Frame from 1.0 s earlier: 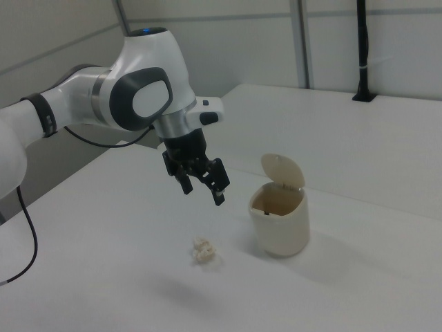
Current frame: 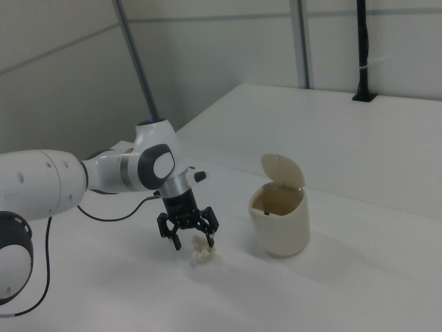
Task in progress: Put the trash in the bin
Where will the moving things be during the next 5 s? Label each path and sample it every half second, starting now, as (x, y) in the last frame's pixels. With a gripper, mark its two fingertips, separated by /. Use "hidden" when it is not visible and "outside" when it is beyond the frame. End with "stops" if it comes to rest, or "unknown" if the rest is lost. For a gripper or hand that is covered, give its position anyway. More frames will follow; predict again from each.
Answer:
crumpled white tissue: (204, 250) (204, 249) (210, 230) (229, 215) (256, 206) (274, 201) hidden hidden hidden hidden hidden
gripper: (212, 246)/(182, 249) (212, 245)/(192, 247) (212, 231)/(208, 231) (228, 200)/(223, 199) (263, 180)/(258, 179) (279, 183)/(260, 180) (260, 195)/(229, 188) (221, 199)/(191, 189) stops

